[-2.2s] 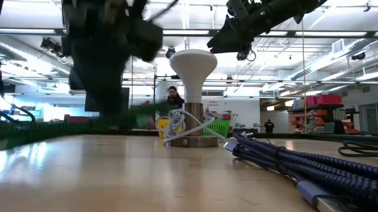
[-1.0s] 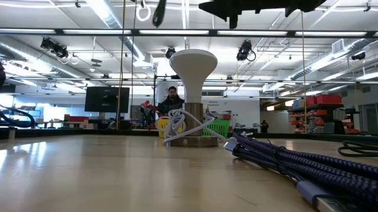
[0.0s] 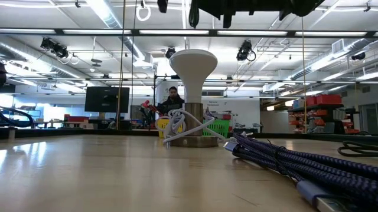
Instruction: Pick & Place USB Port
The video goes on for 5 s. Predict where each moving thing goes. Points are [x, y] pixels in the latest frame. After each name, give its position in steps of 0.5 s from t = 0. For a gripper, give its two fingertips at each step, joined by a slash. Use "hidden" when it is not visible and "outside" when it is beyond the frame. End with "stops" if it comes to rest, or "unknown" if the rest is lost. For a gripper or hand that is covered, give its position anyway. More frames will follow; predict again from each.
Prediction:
green braided USB cable: [194, 4] [195, 9] [202, 31] [207, 67] [206, 100] [206, 114] [207, 121] hidden hidden hidden hidden
robot's left gripper: outside outside [176, 1]/outside [172, 8]/[172, 4] [172, 5]/[172, 1] [172, 6]/[172, 2] [172, 6]/[172, 2] [172, 6]/[172, 2] [169, 11]/[168, 8] [166, 12]/[166, 8] [166, 9]/[165, 5]
robot's right gripper: outside/[192, 4] [192, 7]/[192, 8] [200, 39]/[200, 40] [206, 70]/[206, 70] [203, 100]/[203, 100] [201, 109]/[201, 109] [201, 114]/[203, 116] [201, 111]/[205, 115] [196, 53]/[197, 59] outside/[224, 8] [285, 40]/[286, 55]

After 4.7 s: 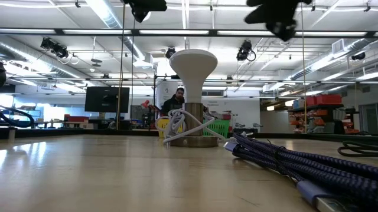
bundled black USB cable: [369, 149] [369, 149] [369, 149] [371, 149] [374, 149] [334, 118] [266, 61] [216, 3] [213, 4] [210, 5] [209, 6]
robot's left gripper: [166, 9]/[165, 6] [166, 9]/[165, 5] [165, 10]/[164, 6] [164, 11]/[163, 8] [164, 11]/[163, 8] [164, 12]/[163, 8] [170, 2]/outside outside outside outside outside
robot's right gripper: [248, 9]/[246, 24] [317, 84]/[318, 96] [360, 117]/[363, 122] outside outside outside [250, 58]/[250, 59] outside outside stops

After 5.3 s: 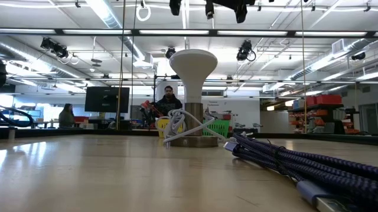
bundled black USB cable: [209, 6] [203, 19] [186, 51] [176, 85] [176, 106] [176, 113] hidden hidden hidden hidden hidden
robot's left gripper: outside [201, 10]/[201, 9] [186, 41]/[186, 41] [179, 80]/[179, 80] [178, 97]/[178, 97] [175, 105]/[177, 103] [176, 98]/[179, 95] [164, 48]/[164, 42] [150, 24]/[147, 17] [147, 17]/[145, 10] [147, 17]/[145, 10]
robot's right gripper: outside outside/[205, 6] outside/[205, 6] outside [199, 2]/[200, 10] outside/[197, 5] outside/[198, 8] [220, 22]/[220, 32] outside outside outside

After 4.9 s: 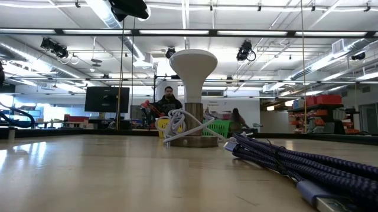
looped black USB cable: hidden hidden hidden hidden [302, 65] [238, 9] [214, 2] [211, 2] [209, 6] [200, 23] [186, 50]
robot's left gripper: [147, 17]/[145, 10] [146, 18]/[144, 11] [146, 18]/[144, 11] [146, 18]/[144, 11] [147, 18]/[144, 11] outside outside outside outside [208, 16]/[209, 14] [187, 49]/[188, 48]
robot's right gripper: outside outside outside outside [304, 79]/[303, 80] outside outside outside outside outside [213, 0]/[215, 17]

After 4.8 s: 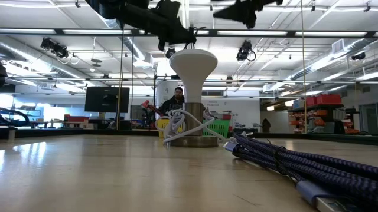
looped black USB cable: [191, 38] [179, 70] [175, 97] [176, 110] hidden hidden hidden hidden hidden hidden hidden
blue braided USB cable: [310, 167] [310, 167] [310, 167] [310, 167] [310, 167] [310, 167] [310, 167] [310, 167] [310, 167] [307, 163] [291, 140]
robot's left gripper: [195, 38]/[196, 37] [177, 66]/[177, 65] [178, 97]/[178, 96] [174, 109]/[175, 109] [173, 116]/[174, 115] [173, 116]/[181, 112] [178, 82]/[183, 73] [154, 54]/[156, 45] [144, 46]/[144, 35] stops
robot's right gripper: outside/[213, 15] outside/[215, 8] outside/[218, 5] outside/[217, 4] outside/[217, 4] outside/[217, 4] [218, 11]/[220, 30] [248, 50]/[253, 75] [260, 107]/[272, 134] [265, 149]/[281, 167] [257, 148]/[265, 159]

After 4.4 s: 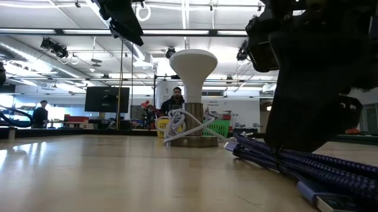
blue braided USB cable: [310, 167] [294, 145] [278, 122] [260, 90] [240, 39] [231, 49] [227, 63] [223, 77] [218, 90] [214, 102] [211, 112]
robot's left gripper: [142, 44]/[141, 35] [142, 45]/[142, 37] [142, 46]/[142, 37] [143, 45]/[143, 37] [144, 45]/[145, 37] [148, 43]/[149, 35] [148, 43]/[149, 36] [150, 41]/[152, 35] stops
robot's right gripper: [267, 150]/[282, 167] [259, 147]/[271, 161] [225, 168]/[226, 169] [221, 76]/[221, 76] [228, 26]/[228, 26] [222, 45]/[222, 45] [214, 58]/[214, 58] [217, 72]/[217, 72] [209, 95]/[209, 95] [211, 104]/[211, 104] [211, 108]/[211, 108]

